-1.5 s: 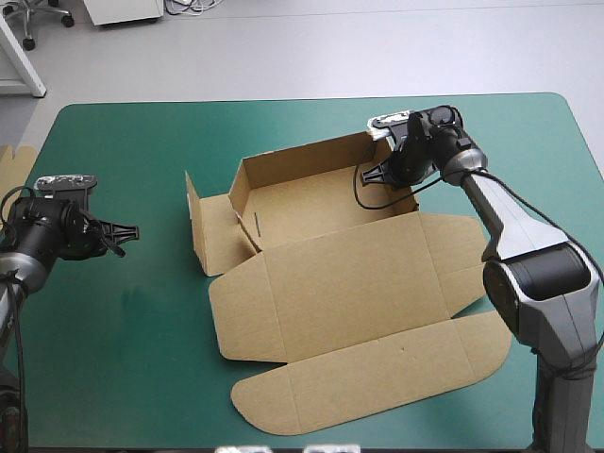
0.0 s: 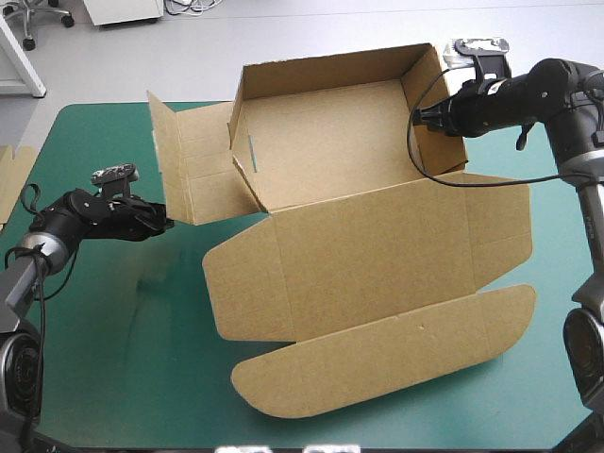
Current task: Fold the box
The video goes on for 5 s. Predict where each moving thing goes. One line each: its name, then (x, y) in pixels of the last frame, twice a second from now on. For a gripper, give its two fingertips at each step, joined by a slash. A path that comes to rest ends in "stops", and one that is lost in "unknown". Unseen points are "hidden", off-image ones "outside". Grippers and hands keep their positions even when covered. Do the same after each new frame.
brown cardboard box: (351, 233) (353, 233) (358, 232) (364, 231) (368, 230) (368, 229) (369, 228) (359, 228) (345, 237) (340, 249) (338, 258)
left gripper: (192, 215)/(191, 211) (225, 188)/(224, 184) (237, 173)/(236, 168) (249, 158)/(248, 153) (259, 146)/(258, 141) (265, 145)/(264, 140) (270, 145)/(270, 138) (272, 143)/(272, 137) (266, 150)/(266, 144) (261, 160)/(260, 154) (257, 168)/(256, 163)
right gripper: (422, 126)/(429, 124) (422, 127)/(429, 125) (423, 128)/(430, 126) (424, 129)/(431, 127) (425, 129)/(432, 127) (425, 130)/(433, 128) (425, 130)/(433, 128) (419, 133)/(427, 131) (408, 143)/(415, 142) (399, 153)/(407, 152) (394, 162)/(401, 160)

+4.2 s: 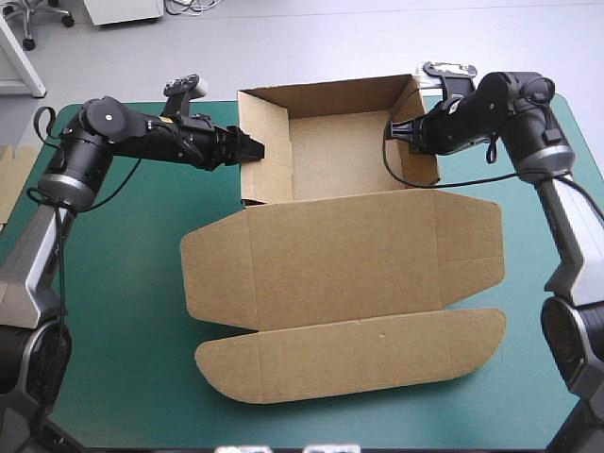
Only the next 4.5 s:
brown cardboard box: (341, 243) (339, 252) (333, 259) (309, 254) (309, 256) (311, 263) (316, 279) stops
left gripper: (263, 155)/(263, 148) (260, 163)/(259, 157) (254, 171)/(252, 167) (243, 179)/(235, 176) (242, 180)/(232, 178) (247, 182)/(237, 180) (251, 195)/(242, 194) (251, 198)/(242, 197) (251, 198)/(240, 197) (252, 198)/(232, 196)
right gripper: (403, 148)/(411, 147) (397, 156)/(405, 155) (390, 163)/(398, 162) (378, 165)/(385, 164) (379, 169)/(387, 169) (384, 178)/(391, 178) (385, 191)/(393, 191) (384, 195)/(392, 195) (384, 195)/(393, 195) (381, 193)/(396, 193)

